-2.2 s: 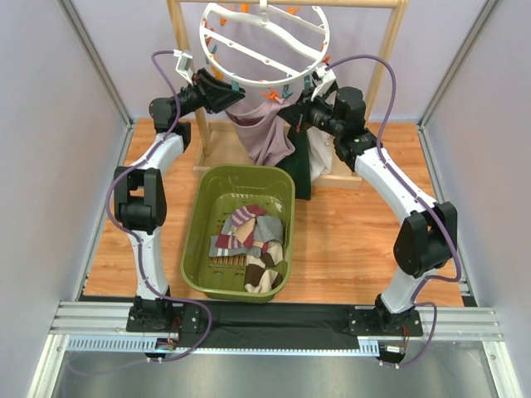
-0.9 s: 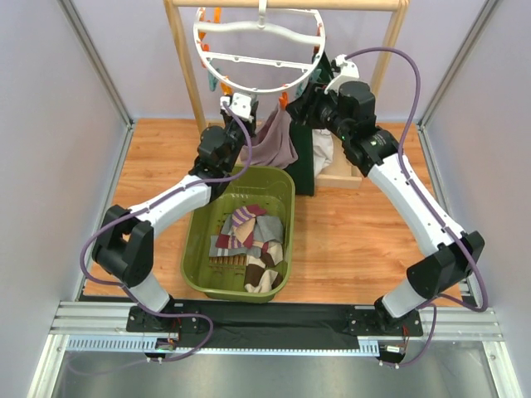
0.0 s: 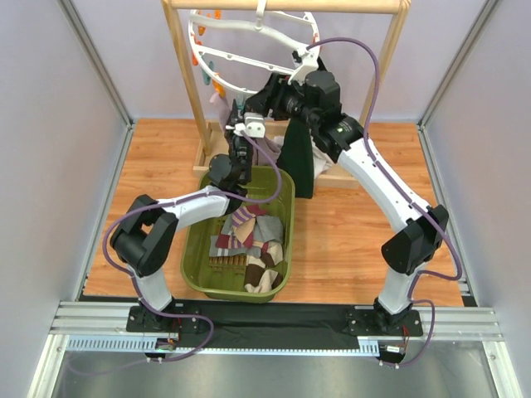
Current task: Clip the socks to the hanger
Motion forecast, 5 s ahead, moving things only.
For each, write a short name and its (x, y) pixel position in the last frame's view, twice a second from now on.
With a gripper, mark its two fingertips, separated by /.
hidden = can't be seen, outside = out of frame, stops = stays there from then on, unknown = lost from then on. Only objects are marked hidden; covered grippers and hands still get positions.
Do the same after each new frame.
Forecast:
mauve cloth: (255, 141) (256, 141) (255, 141) (254, 141) (253, 140) (263, 138) (268, 139) stops
dark green sock: (299, 143) (302, 139) (302, 139) (301, 139) (300, 139) (301, 136) (303, 133) stops
white sock: (319, 135) (316, 135) (317, 135) (318, 134) (320, 134) (322, 128) (322, 125) (321, 124) stops
robot's left gripper: (238, 100)/(244, 100) (241, 100)/(248, 101) (241, 101)/(247, 101) (244, 99)/(250, 100) (240, 99)/(246, 99) (249, 98)/(255, 99) (262, 90)/(267, 92) (264, 90)/(270, 93) (265, 91)/(270, 93) (263, 91)/(268, 93) (260, 91)/(265, 93)
robot's right gripper: (248, 101)/(262, 101) (251, 107)/(271, 104) (253, 105)/(270, 103) (254, 99)/(273, 99) (251, 98)/(268, 97) (271, 86)/(289, 87) (258, 94)/(273, 98) (253, 98)/(267, 100) (264, 95)/(274, 97) stops

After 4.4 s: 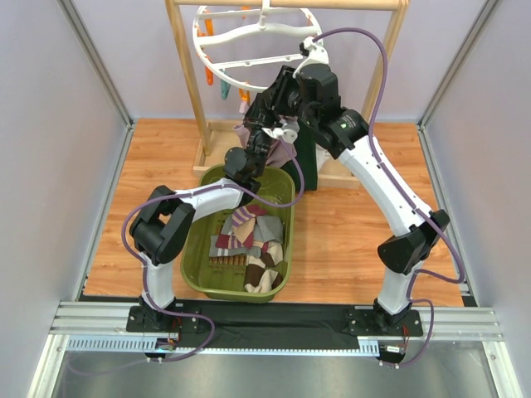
robot's left gripper: (263, 91)/(268, 93) (261, 91)/(266, 93) (258, 90)/(263, 92) (256, 90)/(262, 92) (244, 94)/(272, 101) (194, 108)/(219, 110) (226, 185)/(239, 184) (249, 208)/(259, 213) stops
robot's right gripper: (266, 93)/(275, 95) (265, 94)/(275, 96) (259, 90)/(268, 92) (261, 87)/(263, 87) (261, 86)/(264, 87) (270, 88)/(272, 88) (273, 89)/(275, 90) (278, 91)/(280, 92) stops

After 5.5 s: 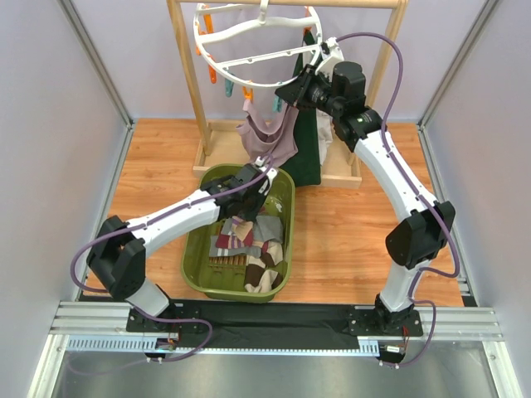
beige, maroon and purple striped sock: (245, 223) (255, 192) (267, 164) (270, 138) (273, 140) (275, 139) (277, 136) (276, 130) (277, 128) (271, 133) (263, 138)
robot's left gripper: (252, 214)/(252, 214) (255, 177)/(255, 177) (269, 152)/(269, 152) (266, 123)/(266, 123) (270, 128)/(270, 128) (270, 124)/(270, 124) (273, 120)/(273, 120) (272, 114)/(272, 114) (272, 111)/(272, 111) (272, 128)/(271, 122) (240, 147)/(250, 148)
robot's right gripper: (279, 91)/(281, 91) (278, 90)/(280, 90) (276, 89)/(278, 89) (273, 88)/(275, 89) (272, 87)/(274, 88) (275, 86)/(276, 86) (275, 86)/(276, 86) (275, 85)/(276, 86) (270, 84)/(279, 86) (276, 94)/(295, 96) (272, 113)/(292, 109)

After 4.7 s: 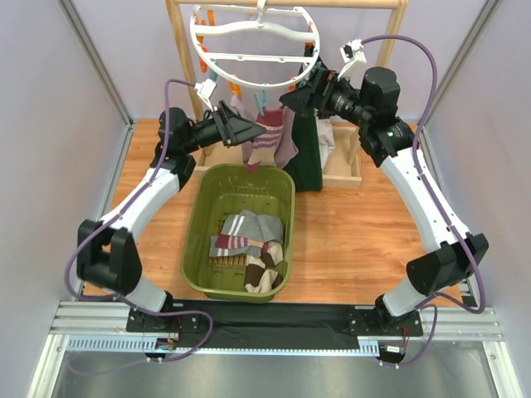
mauve cloth: (268, 136) (268, 138) (266, 136) (265, 136) (277, 129) (295, 134) (288, 139) (277, 144) stops
dark green sock: (306, 131) (307, 131) (306, 128) (307, 128) (311, 121) (298, 112) (302, 113) (307, 113) stops
white sock: (324, 123) (323, 123) (322, 123) (322, 123) (311, 111) (281, 109) (284, 108) (291, 108) stops
beige, maroon and purple striped sock: (265, 138) (261, 137) (259, 136) (265, 134) (296, 142) (326, 122) (318, 130) (299, 137) stops
robot's left gripper: (263, 132)/(266, 129) (213, 163)/(228, 163) (183, 171)/(202, 168) (195, 159)/(212, 156) (206, 142)/(222, 140) (221, 120)/(234, 119) (232, 95)/(241, 96) (237, 92)/(245, 95) (234, 98)/(243, 101) (191, 99)/(206, 103) (179, 110)/(193, 112)
robot's right gripper: (282, 97)/(302, 98) (249, 130)/(270, 119) (222, 131)/(244, 120) (251, 114)/(257, 113) (299, 103)/(300, 103) (316, 105)/(321, 103) (300, 115)/(322, 110) (282, 109)/(289, 106) (254, 120)/(263, 116) (225, 119)/(239, 113) (217, 113)/(232, 108)

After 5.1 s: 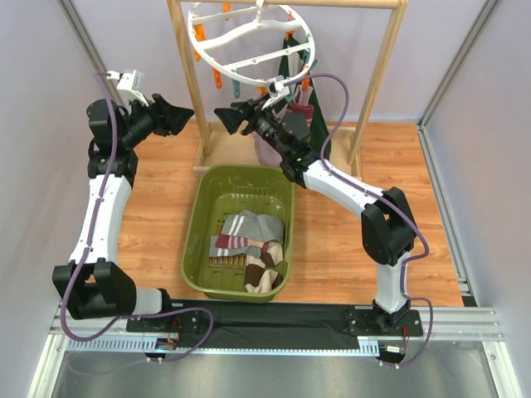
robot's left gripper: (178, 109)/(192, 111) (178, 108)/(191, 110) (178, 106)/(190, 109) (179, 107)/(190, 109) (232, 92)/(232, 94) (250, 79)/(254, 84) (254, 86)/(261, 88) (258, 80)/(263, 83) (262, 78)/(266, 80) stops
robot's right gripper: (217, 109)/(232, 104) (222, 99)/(235, 95) (225, 90)/(236, 86) (230, 88)/(235, 87) (258, 85)/(261, 83) (260, 90)/(262, 89) (261, 89)/(263, 88) (261, 89)/(263, 88) (259, 91)/(261, 90) (258, 92)/(260, 91) (262, 97)/(274, 93)

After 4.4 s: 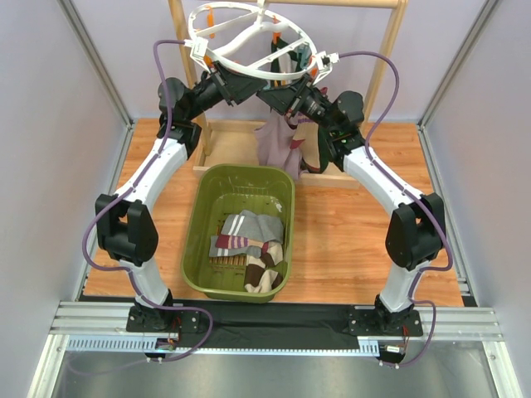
dark green sock: (312, 113) (312, 113) (312, 113) (312, 113) (312, 113) (313, 112) (313, 112) (309, 101) stops
white sock: (287, 106) (288, 106) (288, 106) (288, 106) (289, 106) (291, 105) (292, 104) (296, 97) stops
robot's left gripper: (263, 79)/(265, 80) (263, 80)/(265, 80) (262, 78)/(263, 78) (260, 77)/(261, 76) (259, 75)/(259, 75) (258, 77)/(258, 76) (258, 78)/(258, 77) (259, 88)/(260, 86) (253, 90)/(255, 88) stops
robot's right gripper: (258, 92)/(260, 91) (259, 97)/(270, 93) (270, 100)/(281, 95) (263, 102)/(267, 102) (264, 98)/(266, 98) (276, 104)/(279, 103) (266, 110)/(272, 112) (244, 198)/(262, 182) (235, 230)/(246, 219) (227, 237)/(237, 222) (232, 229)/(234, 225)

